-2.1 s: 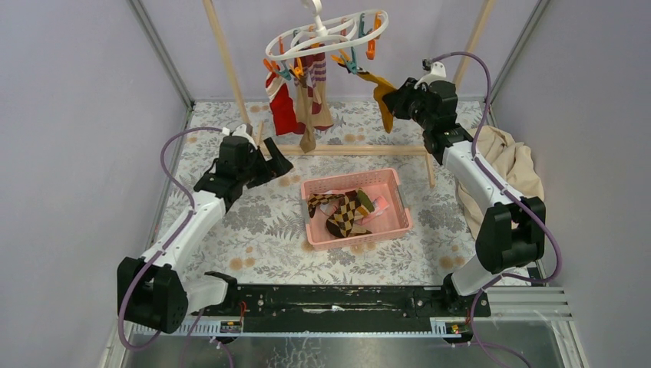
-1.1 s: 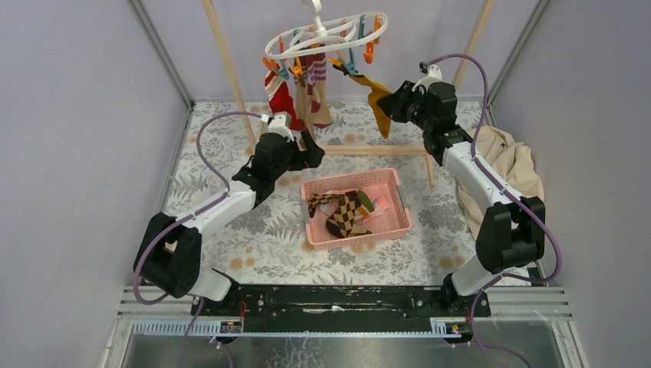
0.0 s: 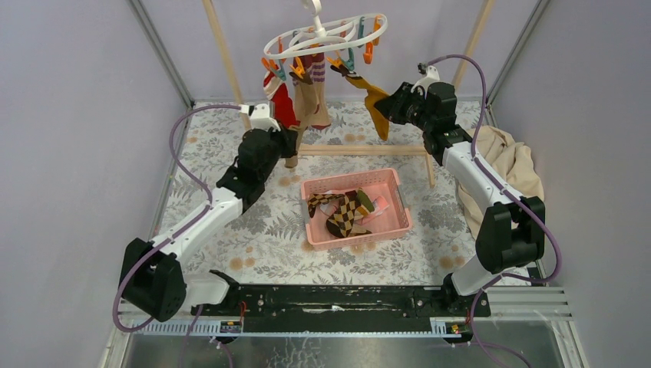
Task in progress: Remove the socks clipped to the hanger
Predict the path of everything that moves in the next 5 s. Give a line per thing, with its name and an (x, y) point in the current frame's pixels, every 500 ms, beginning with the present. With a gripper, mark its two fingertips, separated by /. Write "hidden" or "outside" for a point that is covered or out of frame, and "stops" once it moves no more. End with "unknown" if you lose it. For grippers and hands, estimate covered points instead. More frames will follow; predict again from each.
mustard yellow sock: (375, 102) (343, 106) (330, 114) (329, 116) (329, 117) (331, 117) (328, 113) (336, 117) (331, 121) (330, 118) (322, 115)
plain brown sock: (298, 121) (294, 127) (287, 132) (280, 131) (289, 118) (301, 114) (301, 118) (307, 112) (305, 113) stops
robot's left gripper: (296, 132)/(296, 132) (290, 143)/(290, 143) (286, 139)/(286, 139) (281, 127)/(281, 127) (276, 120)/(276, 120) (262, 136)/(287, 133) (270, 157)/(295, 153) (277, 149)/(302, 146) (284, 145)/(309, 143) (289, 138)/(314, 137) (300, 135)/(308, 134)
robot's right gripper: (376, 104)/(379, 105) (374, 107)/(381, 109) (377, 110)/(388, 112) (370, 119)/(392, 120) (358, 142)/(379, 137) (336, 118)/(354, 113) (338, 138)/(357, 133) (346, 151)/(364, 145) (346, 156)/(365, 151) (347, 159)/(365, 153) (346, 164)/(365, 157)

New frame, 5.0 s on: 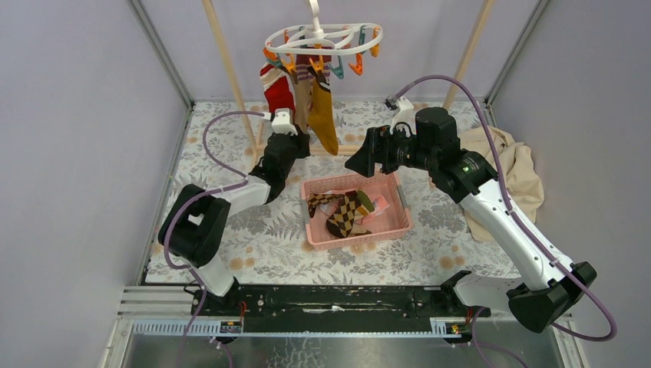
plain brown sock: (302, 114) (300, 115) (293, 120) (283, 125) stops
robot's left gripper: (302, 134)/(305, 134) (299, 126)/(299, 126) (286, 132)/(286, 132) (276, 139)/(276, 139) (272, 141)/(272, 141) (271, 139)/(271, 139) (270, 132)/(270, 132) stops
robot's right gripper: (346, 164)/(365, 157) (345, 165)/(363, 159) (332, 148)/(349, 141) (299, 99)/(319, 92) (292, 95)/(314, 89) (282, 80)/(300, 74) (293, 73)/(311, 69) (288, 71)/(306, 66) (285, 69)/(303, 64) (284, 69)/(302, 65) (281, 73)/(301, 69)

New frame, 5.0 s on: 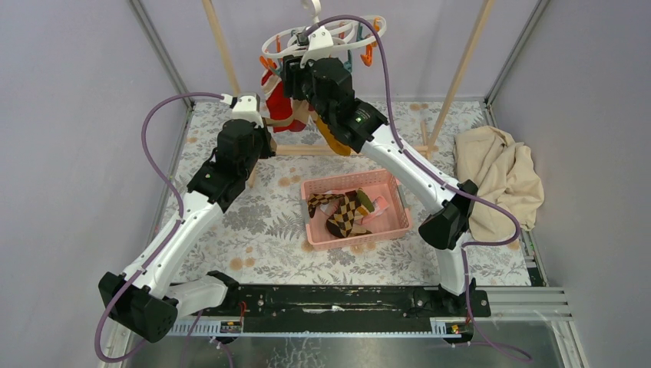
plain brown sock: (280, 122) (280, 122) (279, 122) (278, 122) (276, 121) (276, 120) (276, 120) (276, 120) (276, 121) (275, 129) (272, 142)
robot's right gripper: (281, 73)/(301, 68) (281, 68)/(301, 64) (284, 66)/(300, 63) (287, 66)/(297, 63) (283, 68)/(300, 64) (286, 67)/(305, 62) (287, 59)/(306, 53) (285, 61)/(308, 55) (284, 66)/(305, 60) (288, 64)/(299, 60) (292, 61)/(294, 61)

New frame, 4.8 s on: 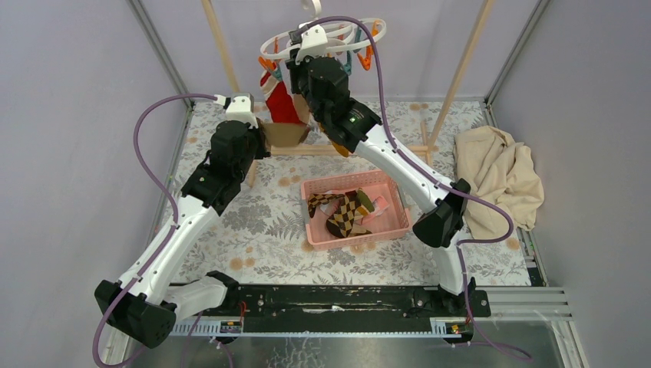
mustard yellow sock: (335, 120) hidden hidden (327, 114) stops
plain brown sock: (275, 139) (269, 146) (272, 148) (292, 153) (349, 181) (372, 202) (378, 209) stops
robot's left gripper: (263, 133)/(263, 133) (263, 134)/(263, 134) (269, 132)/(269, 132) (294, 138)/(294, 138) (349, 166)/(349, 166) (372, 194)/(372, 194) (373, 207)/(381, 208) (359, 210)/(385, 216) (356, 195)/(385, 202) (323, 197)/(353, 203) (303, 204)/(330, 210)
robot's right gripper: (293, 61)/(293, 61) (282, 70)/(303, 64) (291, 92)/(324, 82) (330, 129)/(362, 121) (372, 159)/(405, 154) (386, 178)/(417, 173) (384, 189)/(414, 182) (386, 200)/(414, 193) (381, 202)/(408, 194) (371, 207)/(396, 198) (376, 213)/(402, 208)

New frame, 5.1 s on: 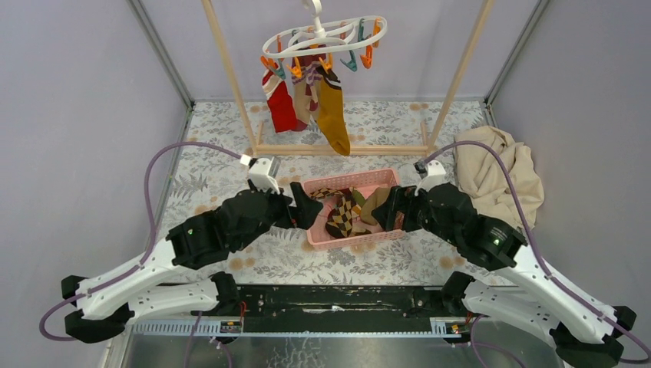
mustard yellow sock: (332, 112) (330, 114) (330, 113) (330, 112) (328, 113) (329, 113) (327, 115) (327, 116) (330, 111) (341, 97) (353, 84)
robot's left gripper: (295, 200)/(322, 205) (269, 201)/(296, 199) (259, 202)/(285, 197) (257, 202)/(283, 197) (257, 200)/(283, 195) (257, 197)/(284, 192) stops
robot's right gripper: (373, 211)/(398, 207) (337, 185)/(361, 178) (294, 135)/(315, 127) (269, 133)/(295, 123) (281, 141)/(307, 131) (310, 143)/(337, 130) (318, 123)/(347, 111) (323, 113)/(345, 106) (329, 106)/(334, 105) (357, 88)/(361, 88) (359, 67)/(362, 67)

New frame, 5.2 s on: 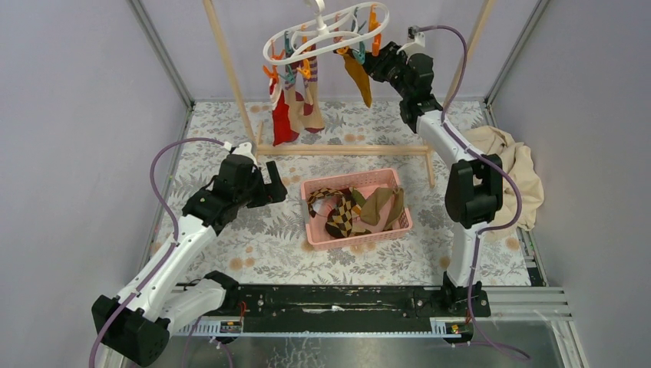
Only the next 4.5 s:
mustard yellow sock: (358, 77) (355, 69) (352, 71) (349, 81) (344, 82) (346, 83) (347, 85) (347, 94) (347, 102) (343, 105)
red and white sock: (282, 112) (291, 111) (296, 120) (330, 126) (319, 126) (306, 125) (300, 123) (292, 119) (289, 111) (283, 103)
beige maroon-striped sock: (308, 100) (312, 91) (292, 95) (297, 107) (292, 103) (296, 101) (296, 100) (299, 97) (302, 94) (308, 93)
robot's left gripper: (258, 195)/(285, 190) (258, 195)/(285, 190) (258, 193)/(285, 188) (263, 181)/(290, 176) (262, 181)/(289, 176) (261, 180)/(287, 176) (258, 183)/(284, 179) (253, 187)/(280, 182) (245, 192)/(273, 186) (241, 192)/(269, 186)
robot's right gripper: (360, 56)/(363, 57) (360, 43)/(363, 44) (355, 58)/(358, 60) (354, 68)/(363, 75) (367, 79)/(380, 85) (346, 104)/(361, 105) (319, 154)/(335, 145) (302, 152)/(319, 145) (279, 141)/(299, 135) (268, 125)/(290, 122)

